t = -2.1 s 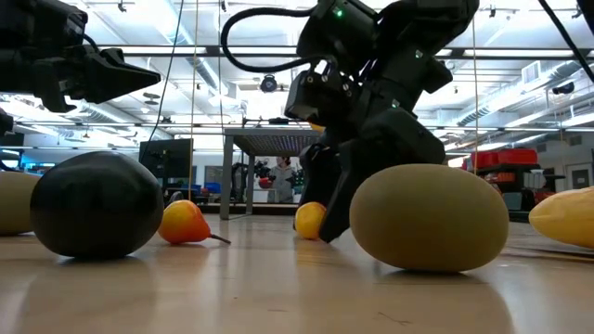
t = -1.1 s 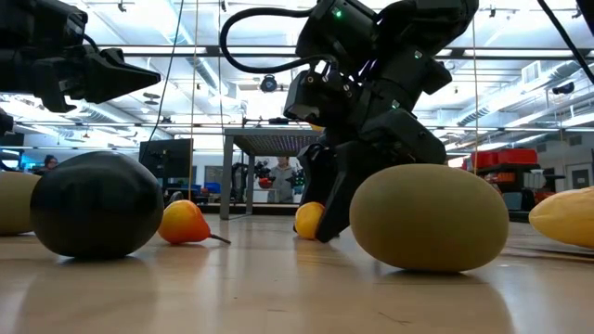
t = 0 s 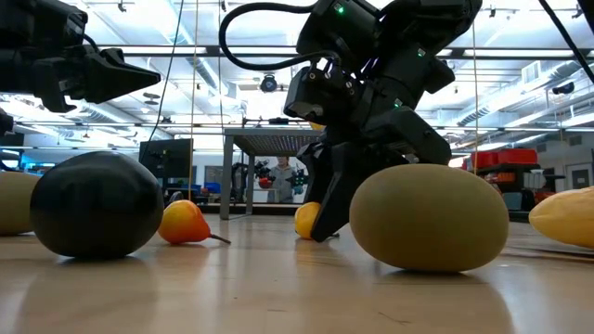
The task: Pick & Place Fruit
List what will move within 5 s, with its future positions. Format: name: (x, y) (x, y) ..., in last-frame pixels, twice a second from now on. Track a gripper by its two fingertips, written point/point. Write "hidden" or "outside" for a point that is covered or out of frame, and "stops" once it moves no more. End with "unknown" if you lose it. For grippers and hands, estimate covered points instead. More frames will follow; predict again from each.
small yellow-red pear: (313, 221) (313, 211) stops
robot's right gripper: (318, 242)/(304, 237) (315, 227)/(302, 223) (316, 227)/(303, 224) (314, 224)/(301, 221) stops

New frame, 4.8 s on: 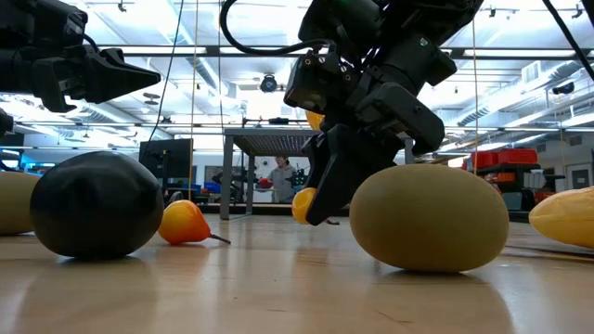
small yellow-red pear: (311, 207) (311, 207) (311, 207) (311, 207) (310, 206) (305, 202) (294, 149) (300, 58) (328, 54) (342, 85) hidden
robot's right gripper: (311, 221)/(301, 220) (311, 221)/(301, 220) (311, 221)/(301, 220) (311, 221)/(301, 220) (311, 221)/(301, 220) (305, 217)/(295, 217) (288, 169)/(281, 171) (285, 54)/(286, 60) (317, 53)/(325, 55) (334, 80)/(345, 83) (333, 83)/(344, 87)

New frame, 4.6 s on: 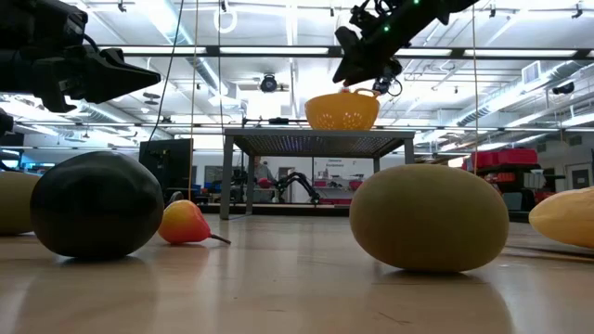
robot's left gripper: (158, 80)/(155, 82) (158, 80)/(155, 82) (158, 80)/(155, 82) (158, 80)/(155, 82) (158, 80)/(155, 82) (158, 80)/(155, 82) (158, 79)/(155, 82) (157, 70)/(154, 73) (154, 55)/(150, 54) (159, 53)/(157, 46) (159, 32)/(152, 12)
robot's right gripper: (333, 80)/(344, 84) (332, 81)/(344, 85) (324, 59)/(335, 70) (316, 35)/(323, 52) (317, 7)/(320, 32) outside/(319, 18) outside/(320, 23) outside/(322, 23) outside/(322, 22) outside/(322, 23) outside/(324, 23)

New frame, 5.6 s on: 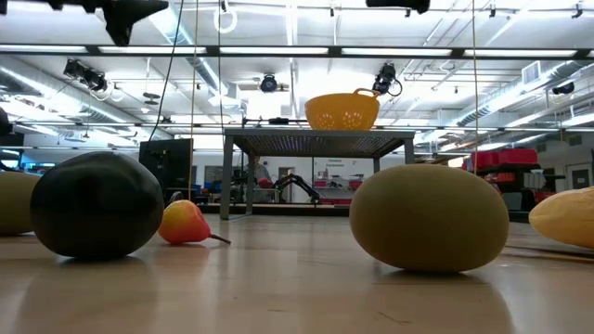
robot's left gripper: (169, 6)/outside outside outside outside (119, 32)/outside (93, 71)/outside (71, 97)/(12, 45) (39, 144)/outside (47, 157)/outside (15, 197)/outside (25, 203)/outside
robot's right gripper: outside/(365, 4) outside/(385, 4) outside/(386, 8) stops

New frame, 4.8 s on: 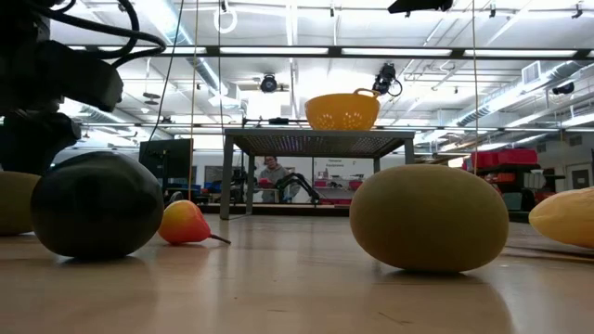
brown kiwi: (7, 203) (7, 203) (7, 203) (7, 203) (8, 203) (20, 187) (47, 150) (95, 111) (162, 84) (220, 59) (250, 53)
robot's left gripper: (21, 204)/outside (31, 204)/outside (22, 218)/outside (24, 217)/outside (20, 217)/outside (13, 218)/outside (35, 192)/outside (112, 128)/(82, 114) (167, 105)/(152, 92) (229, 64)/(231, 54) (252, 50)/(259, 39)
robot's right gripper: outside/(388, 10) outside/(389, 12) outside/(391, 13) outside/(391, 13) outside/(391, 13) outside/(391, 13) outside/(391, 13) outside/(390, 13) outside/(391, 13) outside/(398, 9) outside/(401, 9)

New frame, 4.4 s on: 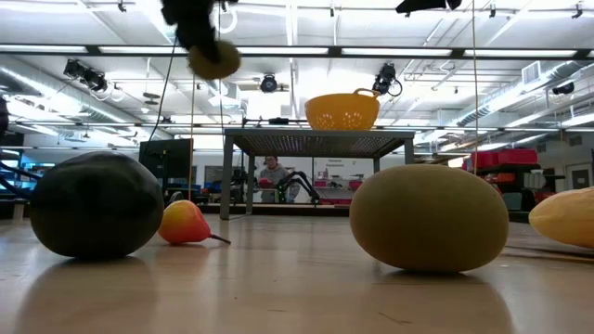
brown kiwi: (214, 60) (244, 54) (274, 47) (303, 41) (311, 48) (320, 59) (327, 70) (327, 74) hidden hidden hidden
robot's left gripper: (216, 76)/(214, 65) (250, 51)/(257, 40) (273, 41)/(282, 30) (304, 50)/(314, 39) (317, 56)/(328, 46) (321, 69)/(333, 59) (326, 79)/(338, 70) (326, 80)/(339, 70) (324, 82)/(338, 71) (313, 31)/(322, 17) (288, 1)/outside

